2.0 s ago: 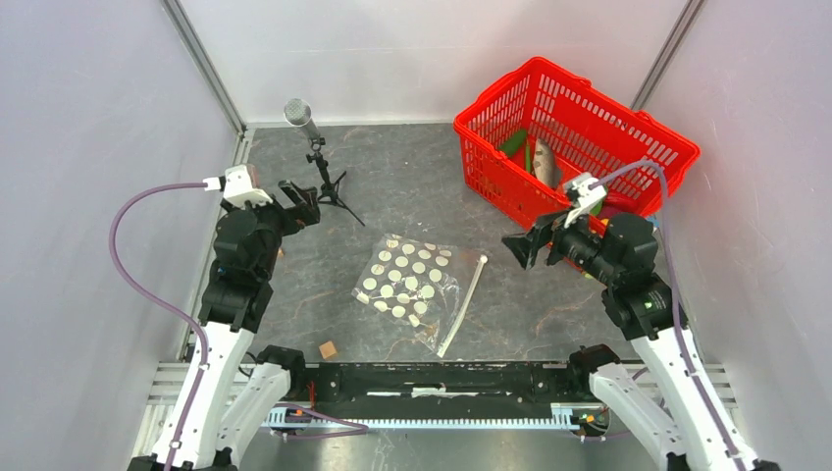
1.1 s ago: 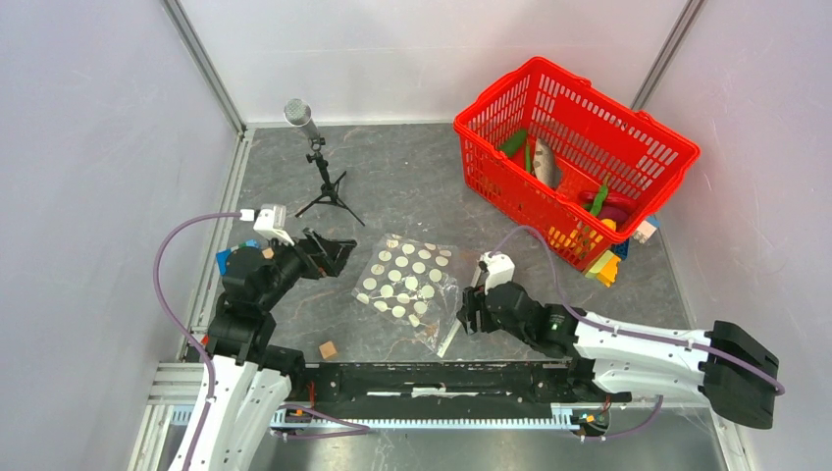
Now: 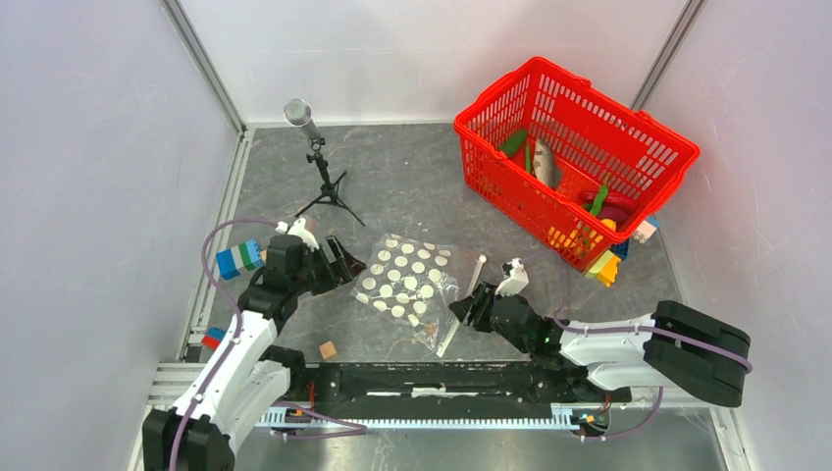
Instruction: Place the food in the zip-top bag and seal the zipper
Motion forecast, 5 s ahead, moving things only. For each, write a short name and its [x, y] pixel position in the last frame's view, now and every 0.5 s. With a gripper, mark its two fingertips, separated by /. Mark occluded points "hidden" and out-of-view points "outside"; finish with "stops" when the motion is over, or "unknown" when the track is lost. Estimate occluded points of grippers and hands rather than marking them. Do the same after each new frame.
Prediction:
robot's left gripper: [340, 276]/[364, 266] [356, 281]/[366, 277] [359, 291]/[364, 289] [362, 286]/[367, 284] stops

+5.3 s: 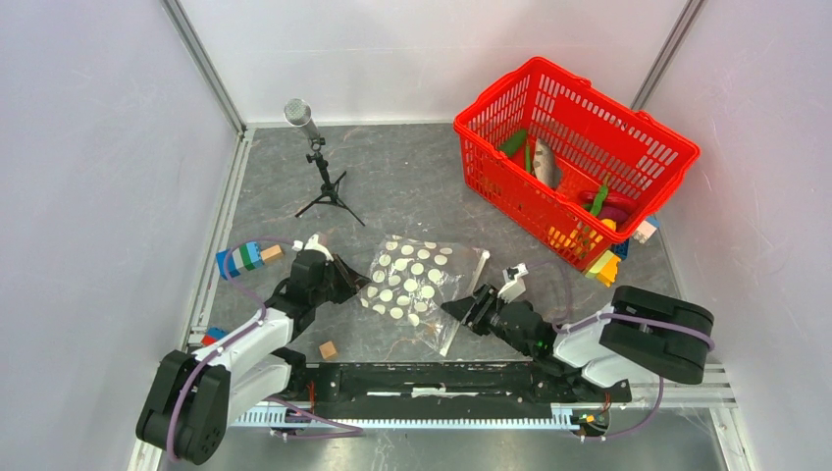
robot's right gripper: [442, 305]/[450, 310] [444, 290]/[448, 294] [460, 284]/[464, 287] [461, 296]/[471, 302] [456, 298]/[467, 305] [454, 298]/[465, 306] [449, 300]/[461, 308] [448, 298]/[459, 308] [450, 301]/[461, 310] [443, 302]/[449, 308] [440, 292]/[443, 295]

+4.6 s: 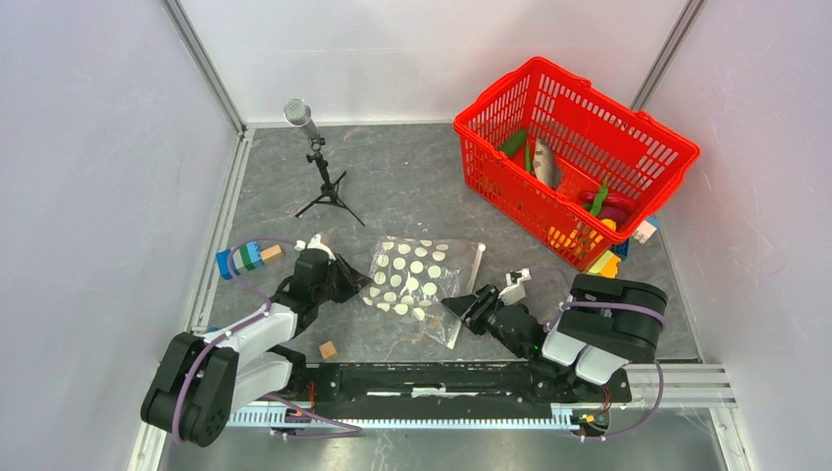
clear polka-dot zip-top bag: [422, 286] [421, 279] [424, 277] [420, 298] [409, 295] [402, 294] [399, 297] [397, 298] [397, 298] [397, 295] [391, 287]
robot's left gripper: [368, 281]/[370, 280] [367, 282]/[369, 280] [365, 281]/[367, 280] [351, 254]/[370, 246] [398, 249]/[419, 252] [418, 257]/[442, 264] [417, 265]/[441, 272] [412, 266]/[434, 273] [419, 269]/[434, 274] [425, 269]/[425, 269] [416, 264]/[416, 264]
robot's right gripper: [442, 300]/[447, 306] [441, 290]/[444, 294] [461, 291]/[461, 291] [473, 308]/[473, 308] [456, 301]/[456, 301] [440, 298]/[440, 298] [432, 300]/[432, 300] [428, 300]/[428, 300] [426, 300]/[426, 300] [423, 300]/[427, 298] [439, 287]/[459, 278]

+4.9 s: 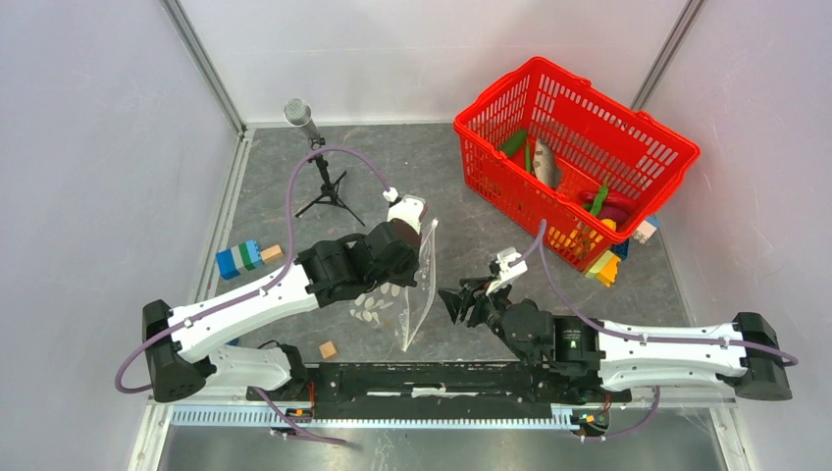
clear polka-dot zip-top bag: [391, 288] [390, 286] [393, 287] [398, 288] [404, 288] [405, 283] [408, 277] [406, 272] stops
robot's left gripper: [416, 265]/[416, 265] [415, 266]/[415, 266] [417, 265]/[417, 265] [403, 261]/[403, 261] [410, 268]/[428, 275] [411, 280]/[430, 289] [400, 273]/[400, 273] [399, 270]/[399, 270] [404, 255]/[404, 255] [414, 261]/[414, 261] [414, 263]/[414, 263]
robot's right gripper: [439, 288]/[458, 280] [429, 285]/[448, 277] [423, 288]/[439, 281] [451, 283]/[451, 283] [452, 280]/[452, 280] [447, 276]/[447, 276] [458, 281]/[458, 281] [457, 286]/[469, 283] [478, 199]/[503, 194] [547, 141]/[576, 143] [546, 157]/[577, 157]

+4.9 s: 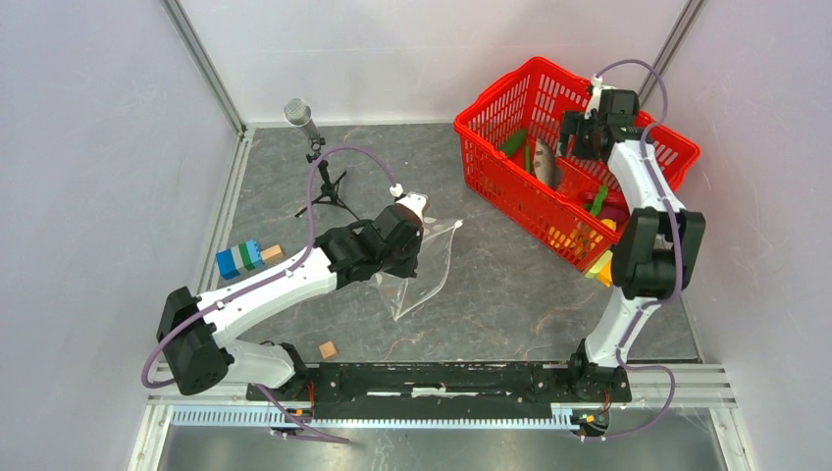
clear polka-dot zip-top bag: [408, 267] [406, 264] [403, 262] [400, 263] [400, 265] [402, 266] [406, 267] [406, 275] [409, 280] [412, 283] [415, 284]
grey toy fish: [546, 168] [546, 168] [544, 165] [565, 139] [534, 175] [484, 247] [460, 298] [455, 299] [448, 308] [444, 315] [445, 318]
robot's left gripper: [415, 264]/[415, 264] [413, 262]/[413, 262] [412, 262]/[412, 262] [407, 263]/[407, 263] [405, 265]/[405, 265] [408, 262]/[408, 262] [415, 263]/[415, 263] [429, 285]/[429, 285] [431, 285]/[431, 285] [438, 286]/[438, 286] [430, 299]/[430, 299]
robot's right gripper: [557, 151]/[588, 154] [536, 166]/[566, 164] [540, 178]/[555, 177] [558, 134]/[573, 133] [547, 149]/[563, 146] [474, 275]/[484, 266] [461, 311]/[472, 302] [458, 298]/[471, 291] [444, 297]/[460, 287] [441, 309]/[467, 293] [455, 334]/[476, 326]

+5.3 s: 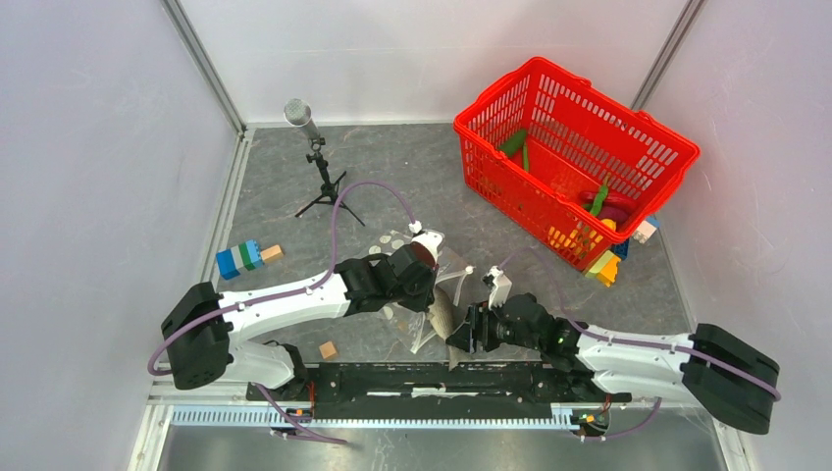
clear polka-dot zip-top bag: [416, 286] [416, 286] [416, 286] [416, 286] [416, 286] [417, 288] [418, 288] [413, 280] [403, 279] [397, 270] [397, 269]
grey toy fish: [443, 319] [442, 320] [442, 320] [442, 320] [442, 318] [436, 311] [420, 293] [405, 279] [390, 281] [379, 280] [377, 280]
robot's left gripper: [432, 299]/[432, 299] [431, 301]/[431, 301] [432, 302]/[432, 302] [432, 302]/[432, 302] [432, 302]/[432, 302] [432, 302]/[432, 302] [441, 296]/[441, 296] [440, 286]/[440, 286] [428, 271]/[428, 271] [406, 256]/[406, 256] [407, 257]/[407, 257]
robot's right gripper: [447, 341]/[463, 335] [449, 337]/[449, 337] [441, 324]/[446, 322] [445, 340]/[461, 334] [446, 344]/[451, 343] [445, 328]/[445, 328] [428, 297]/[429, 297] [419, 284]/[421, 283] [419, 278]/[434, 270] [432, 267]/[448, 252] [508, 157]/[542, 151]

